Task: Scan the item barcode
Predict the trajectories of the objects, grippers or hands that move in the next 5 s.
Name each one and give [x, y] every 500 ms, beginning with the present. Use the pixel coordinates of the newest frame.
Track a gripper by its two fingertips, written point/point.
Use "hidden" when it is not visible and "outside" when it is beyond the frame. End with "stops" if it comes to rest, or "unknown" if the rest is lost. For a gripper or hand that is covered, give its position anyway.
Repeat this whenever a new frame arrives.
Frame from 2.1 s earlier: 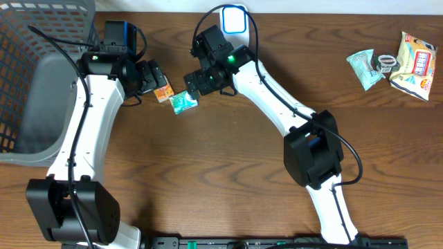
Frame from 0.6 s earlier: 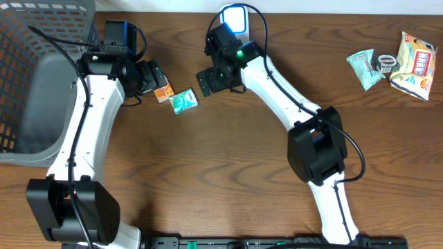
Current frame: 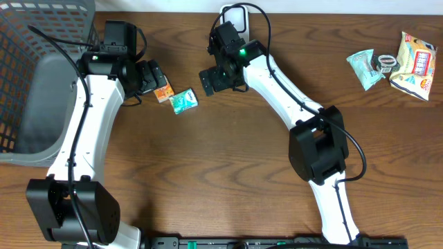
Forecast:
teal tissue pack: [183, 102] [183, 102] [183, 102] [183, 102] [183, 102] [183, 102] [183, 103] [195, 98] [220, 90] [234, 89] [243, 89]
robot's right gripper: [205, 87]/[233, 78] [204, 86]/[233, 78] [204, 85]/[232, 77] [195, 80]/[216, 75] [186, 92]/[204, 88] [184, 96]/[200, 92] [186, 98]/[191, 97] [195, 96]/[195, 96] [232, 86]/[232, 86] [245, 89]/[245, 89] [248, 89]/[248, 89]

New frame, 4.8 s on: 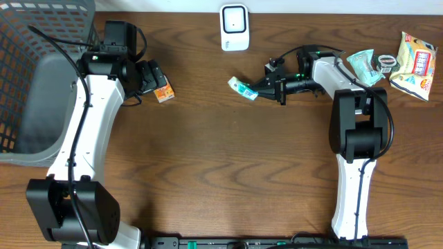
teal tissue pack: [243, 89] [243, 88] [247, 80] [242, 61] [232, 63] [228, 65] [231, 64] [232, 63] [236, 54] [233, 38] [230, 22]
robot's right gripper: [248, 89]/[248, 89] [249, 89]/[249, 89] [255, 80]/[255, 80] [251, 63]/[251, 63] [239, 64]/[239, 64] [236, 66]/[236, 66] [240, 66]/[240, 66] [242, 65]/[242, 65] [244, 46]/[244, 46] outside [235, 7]/[235, 7]

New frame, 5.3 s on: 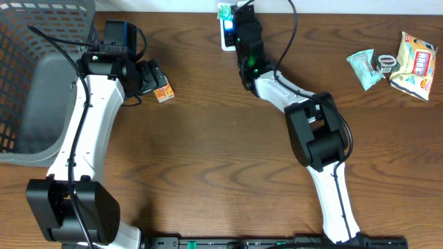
teal tissue pack: [228, 12] hidden hidden hidden [397, 76] stops
robot's right gripper: [237, 9]/[237, 9] [278, 2]/[278, 2] [374, 18]/[374, 18] [374, 39]/[409, 47] [308, 45]/[342, 44] [237, 63]/[267, 54] [213, 75]/[238, 66] [205, 80]/[228, 70] [195, 75]/[218, 64] [190, 77]/[216, 66] [186, 81]/[212, 70]

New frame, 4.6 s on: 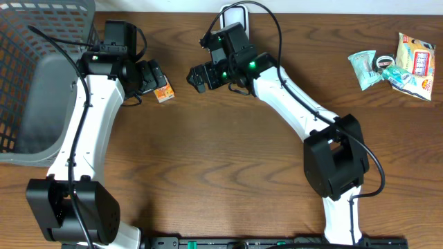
orange tissue pack: [163, 89] [163, 89] [163, 89] [163, 89] [163, 89] [163, 89] [198, 87] [226, 89] stops
robot's right gripper: [188, 79]/[214, 68] [185, 80]/[211, 69] [169, 72]/[192, 64] [161, 76]/[183, 70] [163, 84]/[180, 80] [169, 89]/[173, 88] [201, 89]/[201, 89] [229, 91]/[238, 90] [213, 87]/[244, 81] [208, 89]/[239, 81] [207, 82]/[234, 76]

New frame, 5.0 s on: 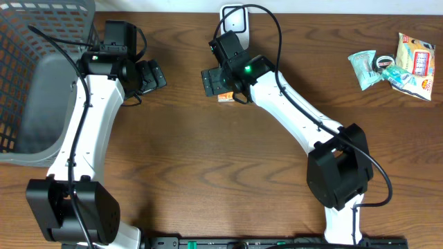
orange tissue pack: [226, 89] [226, 89] [225, 89] [224, 89] [224, 92] [226, 101] [228, 106] [228, 106] [228, 107] [230, 106] [235, 100]
robot's right gripper: [207, 82]/[234, 76] [207, 86]/[227, 81] [216, 89]/[231, 85] [225, 90]/[225, 90] [221, 88]/[221, 88] [229, 99]/[233, 102] [245, 93]/[261, 96] [226, 99]/[241, 97] [223, 101]/[235, 99] [229, 104]/[231, 104] [237, 100]/[237, 100]

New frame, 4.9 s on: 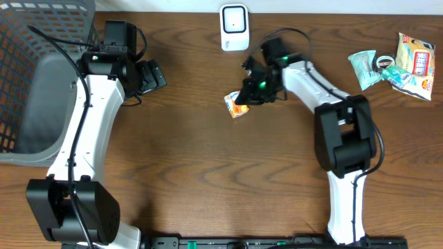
orange tissue pack: [237, 104] [229, 86] [231, 79] [236, 75] [236, 75] [244, 71] [246, 70] [247, 69] [247, 71] [248, 73] [250, 87]
robot's right gripper: [237, 102]/[237, 102] [228, 84]/[228, 84] [237, 72]/[237, 72] [237, 72]/[237, 72] [237, 72]/[237, 72] [247, 68]/[247, 68] [249, 67]/[249, 67] [249, 67]/[249, 67] [249, 68]/[249, 68] [249, 68]/[249, 68] [248, 86]/[248, 86]

